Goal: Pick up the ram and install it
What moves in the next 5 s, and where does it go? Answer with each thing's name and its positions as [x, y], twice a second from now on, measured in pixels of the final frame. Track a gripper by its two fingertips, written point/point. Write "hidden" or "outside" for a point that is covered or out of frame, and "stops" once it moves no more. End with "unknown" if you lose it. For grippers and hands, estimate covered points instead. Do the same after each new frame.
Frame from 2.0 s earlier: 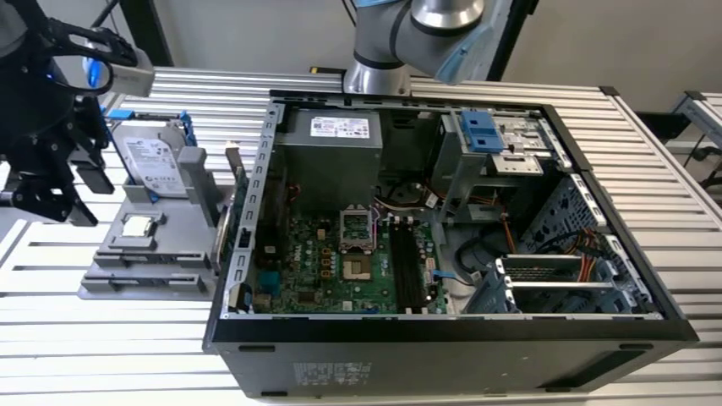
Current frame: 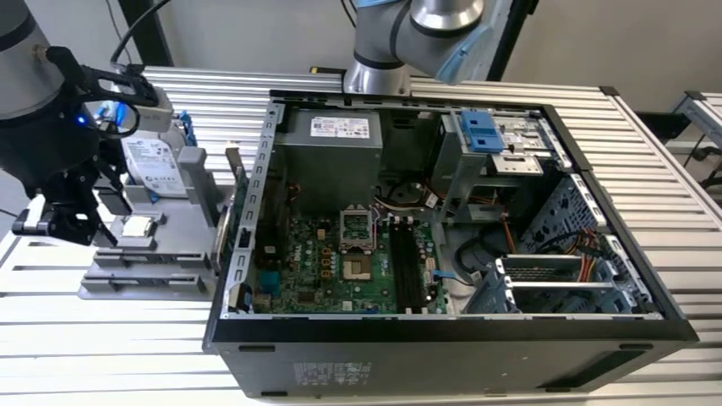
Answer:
gripper: [122, 190]/[91, 256] [125, 195]/[95, 261] [128, 200]/[99, 266] [131, 205]/[103, 270] [134, 209]/[106, 273] [137, 212]/[110, 275] [139, 216]/[113, 279] [141, 220]/[115, 283] [143, 224]/[117, 286] [145, 228]/[120, 290] [147, 234]/[122, 295]

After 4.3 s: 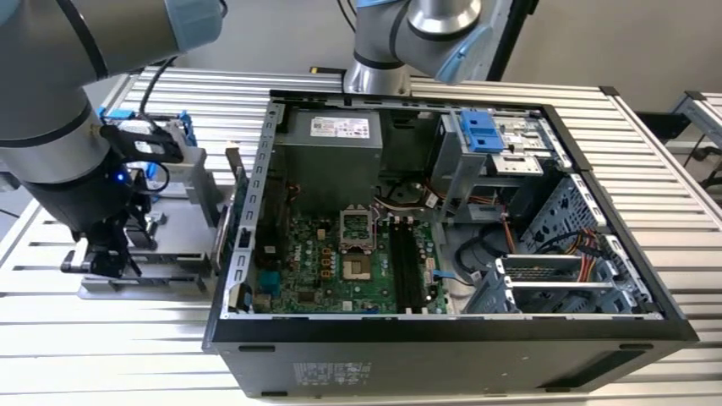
gripper: [145, 227]/[119, 288] [147, 231]/[121, 293] [148, 238]/[123, 300] [149, 243]/[125, 304] [151, 247]/[127, 308] [152, 249]/[129, 309] [152, 249]/[129, 309] [145, 282]/[145, 282] stops

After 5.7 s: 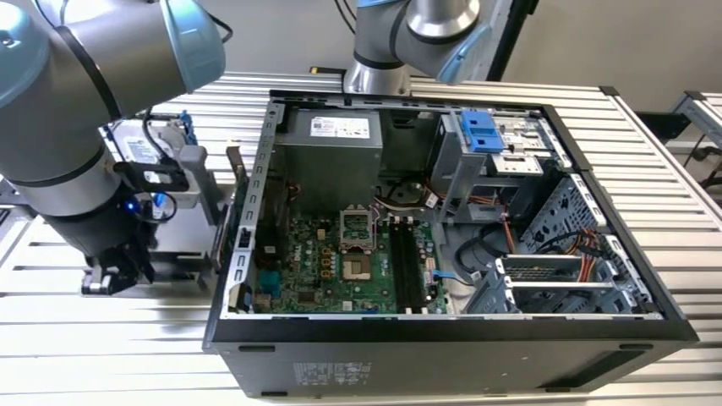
RAM stick: [141, 276] [132, 268] [126, 262] [121, 257] [115, 247] [109, 237] [104, 227] [98, 217] [91, 206] [82, 193] [74, 184]
gripper: [142, 279]/[142, 279] [137, 272]/[137, 272] [133, 265]/[133, 265] [128, 258]/[128, 258] [121, 248]/[121, 248] [113, 237]/[113, 237] [108, 228]/[108, 228] [102, 219]/[102, 219] [93, 206]/[93, 206] [84, 193]/[84, 193] [77, 183]/[77, 183]

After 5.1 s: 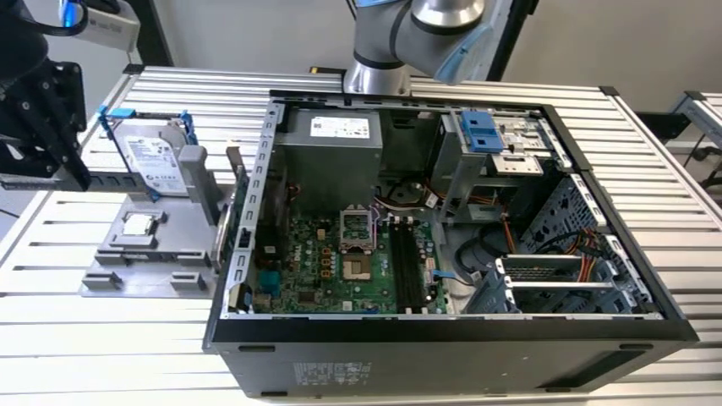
RAM stick: [72, 182] [86, 182] [104, 182] [129, 182] [154, 182] [183, 182] [223, 183] [251, 184] [274, 184] [297, 184] [319, 184]
gripper: [77, 183]/[77, 183] [86, 183]/[86, 183] [112, 183]/[112, 183] [137, 183]/[137, 183] [162, 184]/[162, 184] [187, 184]/[187, 184] [233, 185]/[233, 185] [257, 185]/[257, 185] [281, 185]/[281, 185] [304, 186]/[304, 186] [326, 186]/[326, 186]

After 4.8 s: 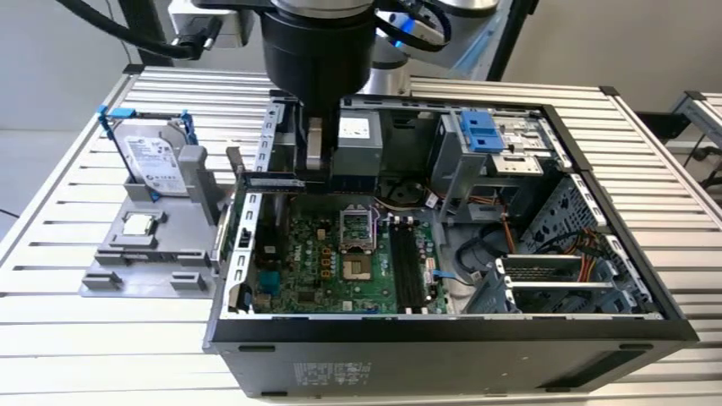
RAM stick: [310, 184] [335, 183] [360, 181] [382, 178] [399, 174] [411, 170] [420, 165] [427, 161] stops
gripper: [317, 186]/[317, 186] [343, 186]/[343, 186] [366, 184]/[366, 184] [386, 181]/[386, 181] [403, 177]/[403, 177] [416, 173]/[416, 173] [424, 168]/[424, 168] [430, 163]/[430, 163] stops

